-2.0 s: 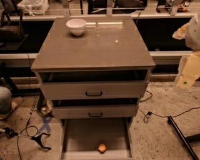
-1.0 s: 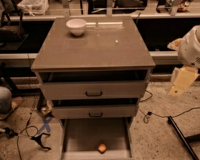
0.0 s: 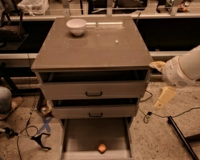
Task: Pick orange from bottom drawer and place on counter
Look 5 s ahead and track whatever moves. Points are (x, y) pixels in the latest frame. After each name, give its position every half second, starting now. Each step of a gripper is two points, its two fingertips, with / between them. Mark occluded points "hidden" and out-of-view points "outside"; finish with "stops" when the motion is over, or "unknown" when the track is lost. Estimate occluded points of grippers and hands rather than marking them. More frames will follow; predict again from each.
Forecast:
robot gripper: (150, 65)/(155, 109) (148, 76)/(153, 118) (145, 88)/(150, 128) (139, 96)/(145, 132) (137, 99)/(143, 134) (137, 101)/(143, 136) (136, 105)/(143, 139) (133, 110)/(141, 143) (133, 111)/(141, 144) (128, 117)/(136, 147) (123, 120)/(130, 151)

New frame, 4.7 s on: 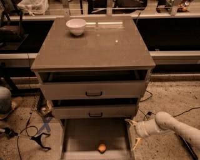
orange: (102, 148) (102, 148) (102, 148) (102, 148) (102, 148) (102, 148) (102, 148) (102, 148) (102, 146) (102, 144) (106, 143)
robot gripper: (125, 120)/(132, 150) (123, 121)/(129, 151) (118, 124)/(124, 153) (113, 127)/(117, 155) (109, 129)/(111, 156) (107, 130)/(108, 156) (105, 131)/(106, 157) (104, 133)/(104, 156) (102, 137)/(102, 152) (102, 139)/(101, 150) (106, 137)/(106, 148)

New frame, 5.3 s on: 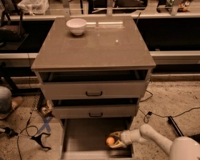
orange: (110, 141) (115, 140) (116, 137) (119, 134) (121, 131) (125, 126) (127, 125) (136, 118) (147, 112) (152, 109) (159, 103)
robot gripper: (110, 135)/(110, 147) (114, 135)/(115, 146) (115, 131)/(116, 143) (118, 127)/(118, 140) (120, 124)/(120, 137) (124, 120)/(124, 133) (125, 118)/(126, 131) (135, 111)/(135, 125) (147, 105)/(146, 119) (151, 101)/(151, 116) (158, 96)/(157, 111)

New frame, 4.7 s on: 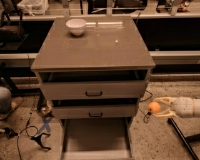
orange: (154, 108) (161, 101) (169, 95) (173, 87) (172, 72) (162, 55) (154, 49) (144, 43) (130, 39) (121, 38) (115, 39)
robot gripper: (153, 100)/(153, 115) (160, 94)/(160, 109) (168, 88)/(167, 103) (172, 79)/(171, 94) (171, 64)/(169, 80) (162, 48)/(158, 62) (155, 43)/(150, 56) (145, 38)/(140, 49) (131, 35)/(126, 44) (121, 35)/(117, 42) (115, 36)/(111, 43)

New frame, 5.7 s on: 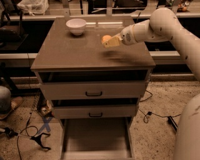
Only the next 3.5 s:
orange: (107, 40) (105, 41) (102, 41) (101, 41) (100, 40) (101, 40) (101, 41) (100, 42)
robot gripper: (107, 38)/(103, 44) (105, 38)/(101, 44) (103, 38)/(98, 45) (101, 38)/(97, 45) (100, 38)/(96, 44) (102, 37)/(97, 44) (103, 36)/(96, 45) (105, 35)/(95, 47)

